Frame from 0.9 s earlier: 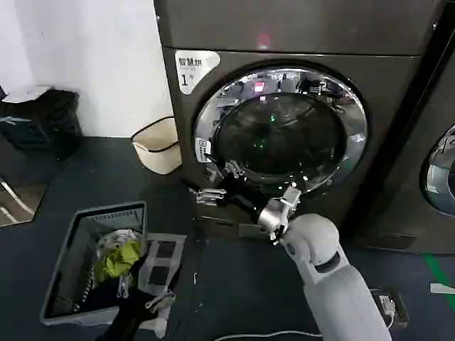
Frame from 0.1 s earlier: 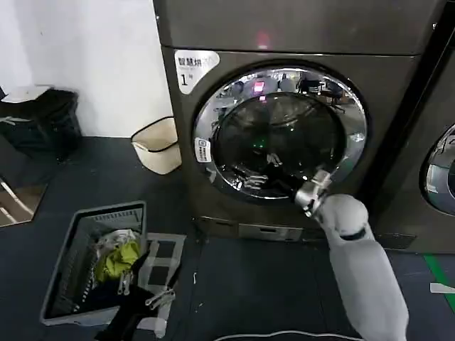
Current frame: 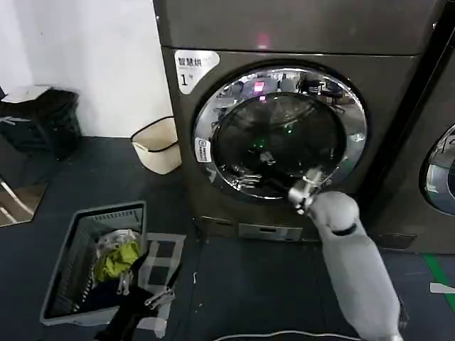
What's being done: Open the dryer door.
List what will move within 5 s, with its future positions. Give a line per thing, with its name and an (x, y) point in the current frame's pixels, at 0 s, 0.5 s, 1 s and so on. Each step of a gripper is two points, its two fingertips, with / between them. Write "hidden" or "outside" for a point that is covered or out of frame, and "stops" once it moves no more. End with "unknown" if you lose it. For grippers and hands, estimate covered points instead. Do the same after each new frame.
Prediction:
round chrome-rimmed dryer door: (280, 133) (280, 133) (280, 133) (280, 144) (280, 154) (285, 166) (297, 180) (310, 191) (325, 202) (363, 206) (407, 209)
left gripper: (149, 251)/(181, 264) (147, 251)/(179, 263) (147, 251)/(179, 263) (138, 235)/(169, 245) (129, 220)/(158, 228) (138, 203)/(164, 212) (174, 183)/(195, 197) (223, 178)/(239, 204) (277, 185)/(293, 215) (314, 186)/(332, 217) (347, 187)/(368, 216)
right gripper: (222, 167)/(248, 150) (205, 170)/(227, 153) (198, 167)/(215, 150) (209, 198)/(218, 171) (219, 229)/(221, 193) (244, 252)/(247, 212) (291, 265)/(306, 228) outside outside outside outside

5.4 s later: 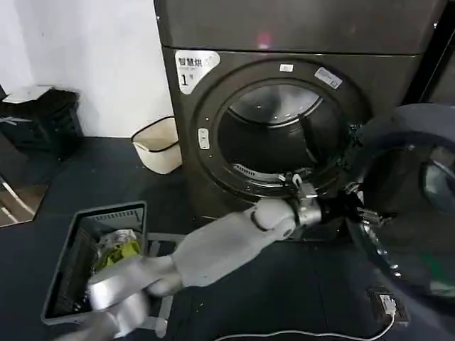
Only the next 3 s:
round chrome-rimmed dryer door: (442, 212) (445, 198) (449, 184) stops
left gripper: (374, 187)/(396, 216) (326, 181)/(350, 209) (278, 175)/(305, 202) (200, 198)/(217, 226) (123, 220)/(130, 251) (72, 229)/(75, 263) (71, 232)/(70, 264)

